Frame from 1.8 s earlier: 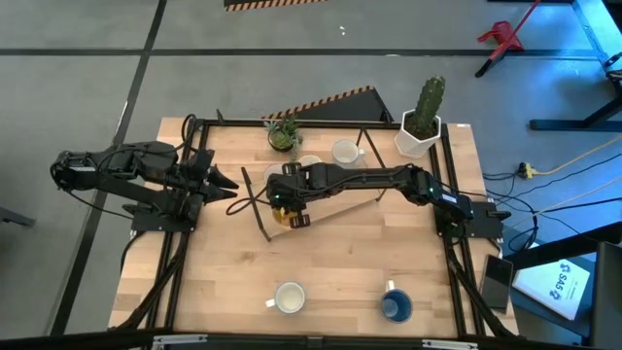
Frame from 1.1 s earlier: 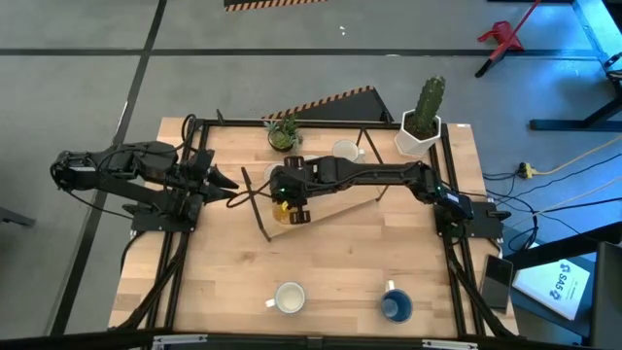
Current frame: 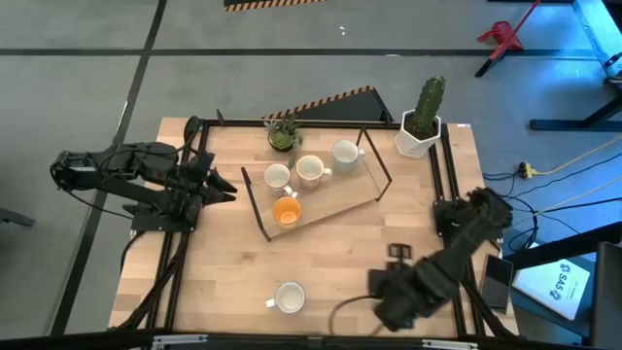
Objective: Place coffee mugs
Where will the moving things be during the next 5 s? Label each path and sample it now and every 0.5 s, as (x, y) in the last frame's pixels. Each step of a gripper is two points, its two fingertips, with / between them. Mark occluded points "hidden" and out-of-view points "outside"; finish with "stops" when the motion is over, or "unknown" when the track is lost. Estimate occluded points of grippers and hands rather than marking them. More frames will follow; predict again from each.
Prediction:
blue mug with white handle: hidden (396, 304) (397, 305) (396, 305) (396, 305) hidden (344, 215) (333, 200) (327, 203) (324, 202) (322, 200)
robot's left gripper: (237, 192)/(236, 198) (238, 188)/(237, 195) (238, 188)/(237, 195) (238, 186)/(238, 192) (238, 186)/(238, 192) (237, 186)/(237, 193) (237, 186)/(237, 193) (238, 182)/(238, 188) (238, 177)/(239, 183) stops
robot's right gripper: (387, 291)/(387, 279) (403, 317)/(407, 302) (396, 313)/(400, 298) (400, 304)/(404, 289) (398, 298)/(399, 297) (363, 254)/(363, 253) (341, 196)/(341, 196) (331, 190)/(331, 190) (325, 191)/(325, 191) (324, 193)/(323, 190) (319, 193)/(317, 186)

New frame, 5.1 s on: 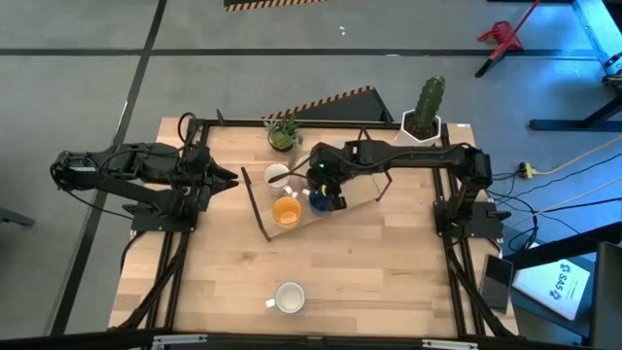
white mug: (289, 297) (289, 297) (289, 297) (289, 297) (294, 297) (313, 280) (337, 259) (362, 235) (382, 203) (371, 187) (365, 182)
robot's left gripper: (238, 177)/(239, 183) (238, 179)/(239, 185) (237, 190)/(236, 196) (237, 188)/(237, 194) (236, 187)/(236, 193) (236, 188)/(236, 193) (236, 188)/(236, 193) (236, 187)/(237, 193) (238, 185)/(238, 191) (238, 174)/(240, 180) (237, 164)/(239, 170)
robot's right gripper: (317, 191)/(315, 183) (307, 205)/(304, 195) (299, 287)/(293, 278) (300, 318)/(293, 311) (305, 309)/(298, 303) (305, 297)/(305, 296) (340, 279)/(340, 279) (378, 255)/(377, 255) (384, 222)/(384, 222) (379, 200)/(379, 200) (372, 194)/(372, 193)

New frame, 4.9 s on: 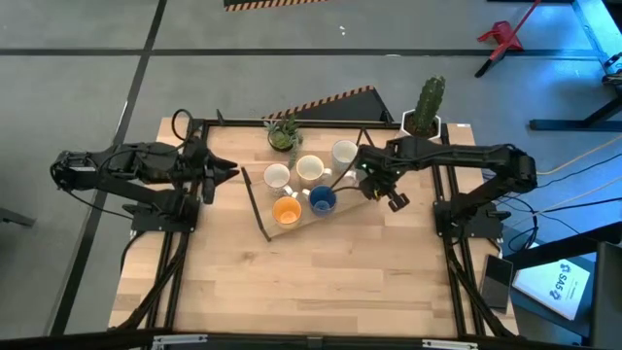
white mug: (366, 182) (360, 185) (359, 186) (356, 184) stops
robot's left gripper: (237, 166)/(239, 172) (236, 161)/(239, 166) (236, 160)/(239, 166) (236, 160)/(239, 166) (236, 161)/(239, 167) (237, 156)/(240, 162) (237, 147)/(240, 153) (241, 167)/(241, 174) (241, 188)/(241, 193) (246, 200)/(244, 205) (245, 198)/(244, 204)
robot's right gripper: (373, 193)/(373, 193) (367, 198)/(367, 198) (367, 199)/(366, 198) (363, 198)/(361, 196) (362, 194)/(360, 191) (360, 160)/(359, 156) (440, 132)/(441, 126) (424, 159)/(425, 154) (411, 177)/(411, 173) (396, 193)/(396, 189) (391, 198)/(391, 194)

